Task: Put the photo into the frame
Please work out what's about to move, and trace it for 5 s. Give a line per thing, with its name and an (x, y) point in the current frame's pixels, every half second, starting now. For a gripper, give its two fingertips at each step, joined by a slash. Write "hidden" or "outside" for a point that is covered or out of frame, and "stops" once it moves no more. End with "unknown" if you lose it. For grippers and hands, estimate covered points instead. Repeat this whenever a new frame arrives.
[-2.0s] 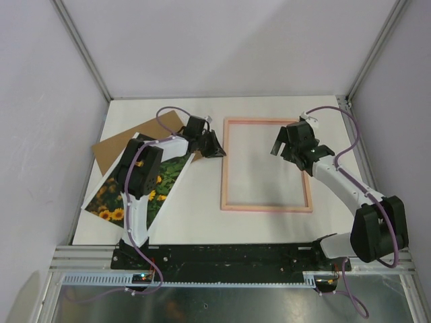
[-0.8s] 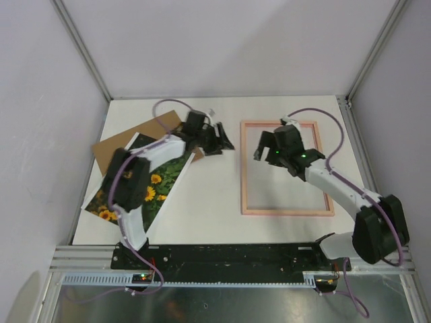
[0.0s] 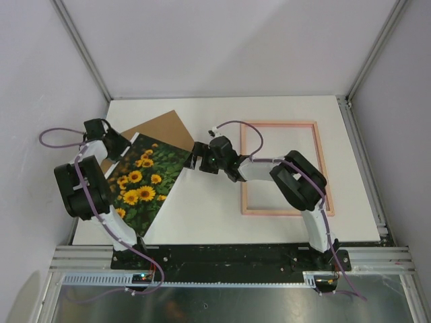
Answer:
sunflower photo with white back: (139, 183) (139, 183) (135, 182) (133, 180) (132, 179) (133, 179) (138, 181) (143, 182) (149, 185) (163, 193) (164, 193)
brown backing board: (147, 155) (147, 155) (147, 155) (147, 154) (149, 154) (152, 156) (155, 159) (157, 161) stops
robot's left gripper: (122, 156)/(130, 146) (115, 154)/(122, 143) (116, 153)/(123, 143) (117, 152)/(124, 143) (120, 152)/(126, 143) (123, 157)/(130, 148) (126, 162)/(132, 152) (131, 166)/(137, 157) (135, 170)/(141, 161) (150, 173)/(157, 164) (153, 172)/(160, 163)
robot's right gripper: (183, 165)/(199, 168) (176, 161)/(191, 166) (172, 161)/(186, 166) (169, 159)/(181, 166) (168, 156)/(177, 163) (169, 156)/(177, 163) (172, 149)/(179, 157) (173, 150)/(180, 159) (177, 153)/(187, 162) (192, 145)/(202, 156) (191, 160)/(202, 169)

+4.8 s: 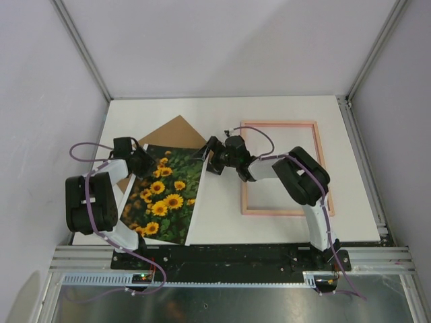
sunflower photo with white back: (164, 193) (164, 193) (170, 191) (185, 185) (198, 180) (202, 178) (205, 177) (208, 174) (205, 143) (184, 94) (173, 88)
robot's left gripper: (152, 173)/(159, 164) (154, 171)/(161, 163) (172, 162)/(184, 155) (209, 173)/(226, 176) (212, 177)/(227, 181) (216, 182)/(228, 187) (219, 180)/(225, 182) (222, 176)/(222, 176) (210, 141)/(210, 141) (187, 96)/(187, 96) (174, 90)/(174, 90)
robot's right gripper: (191, 157)/(202, 167) (193, 164)/(200, 169) (202, 166)/(202, 166) (218, 149)/(218, 149) (227, 149)/(227, 149) (229, 147)/(229, 147) (232, 147)/(232, 147) (232, 142)/(240, 147) (264, 112)/(281, 122) (248, 158)/(263, 161) (238, 179)/(248, 179)

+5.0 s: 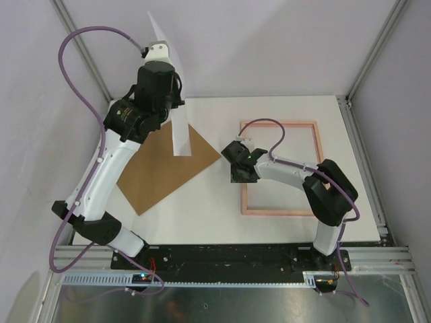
pink wooden picture frame: (285, 168) (284, 168) (277, 170) (268, 171) (253, 168) (244, 167) stops
sunflower photo with white back: (172, 87) (168, 87) (166, 88) (163, 89) (161, 89) (151, 87) (145, 89) (194, 119) (216, 160) (222, 181) (222, 172)
robot's left gripper: (173, 90)/(173, 90) (170, 90)/(170, 90) (167, 90)/(167, 90) (163, 91)/(163, 91) (162, 91)/(162, 91) (153, 89)/(153, 89) (146, 85)/(146, 85) (186, 93)/(186, 93) (206, 147)/(206, 147) (199, 169)/(199, 169) (197, 167)/(197, 167)
robot's right gripper: (237, 180)/(248, 180) (238, 183)/(246, 183) (236, 187)/(239, 186) (230, 189)/(233, 189) (215, 185)/(219, 185) (194, 190)/(205, 188) (210, 169)/(229, 169) (287, 160)/(304, 170) (289, 169)/(303, 179) (286, 173)/(300, 183) (280, 177)/(295, 187)

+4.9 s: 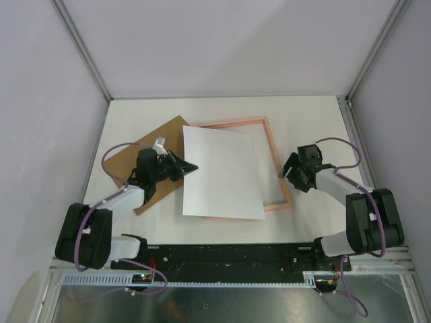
sunflower photo with white back: (222, 173) (224, 167) (226, 162) (234, 163) (239, 163) (241, 161) (238, 162) (240, 162) stops
robot's left gripper: (197, 167)/(197, 167) (198, 162)/(198, 162) (201, 157)/(201, 157) (209, 159)/(209, 159) (213, 159)/(213, 159) (215, 157)/(215, 157) (213, 157)/(213, 157) (215, 157)/(215, 157) (217, 158)/(217, 158) (218, 159)/(218, 159) (214, 161)/(221, 154)
robot's right gripper: (280, 176)/(295, 186) (276, 186)/(292, 194) (281, 180)/(296, 190) (282, 168)/(295, 180) (279, 164)/(290, 177) stops

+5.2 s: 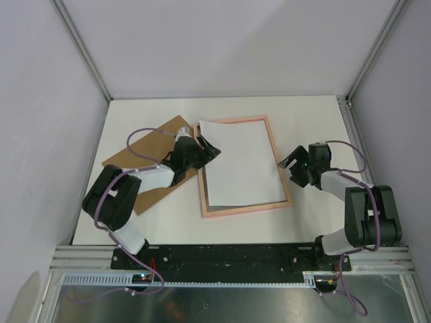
pink wooden picture frame: (242, 166) (242, 166) (246, 165) (258, 164) (271, 162) stops
sunflower photo with white back: (242, 164) (242, 165) (246, 164) (258, 163) (271, 161) stops
brown backing board: (160, 162) (160, 162) (160, 162) (160, 162) (160, 162) (160, 162) (160, 162) (160, 163) (159, 163) (168, 170) (172, 175)
robot's left gripper: (208, 159)/(219, 151) (190, 159)/(197, 155) (195, 165)/(195, 165) (214, 162)/(214, 162) (229, 160)/(229, 160) (183, 127)/(187, 125) (138, 124)/(144, 119) (134, 130)/(140, 125) (136, 139)/(141, 135) (137, 159)/(141, 156) (137, 168)/(144, 163)
robot's right gripper: (279, 164)/(290, 177) (280, 165)/(292, 177) (282, 167)/(295, 178) (285, 168)/(299, 180) (291, 169)/(306, 181) (247, 176)/(265, 182) (204, 177)/(221, 180) (192, 174)/(208, 177) (185, 163)/(200, 167) (198, 150)/(212, 154) (199, 157)/(215, 161)

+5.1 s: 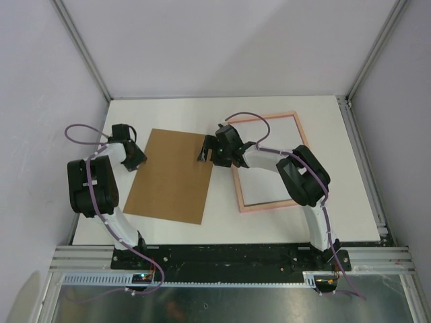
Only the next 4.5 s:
brown backing board: (172, 176) (172, 176) (170, 174) (168, 172) (164, 167) (160, 166) (153, 170) (151, 178) stops
robot's left gripper: (137, 168)/(144, 162) (136, 167)/(143, 161) (136, 164)/(143, 159) (136, 162)/(143, 157) (139, 168)/(145, 161) (151, 160)/(156, 154) (155, 158)/(160, 152) (141, 153)/(147, 146) (109, 166)/(114, 160) (114, 169)/(116, 166)
robot's right gripper: (199, 161)/(215, 164) (197, 166)/(214, 170) (193, 168)/(208, 172) (189, 161)/(204, 166) (187, 139)/(198, 145) (181, 139)/(190, 146) (175, 150)/(183, 158) (184, 163)/(195, 170) (188, 176)/(203, 180) (183, 177)/(198, 180)

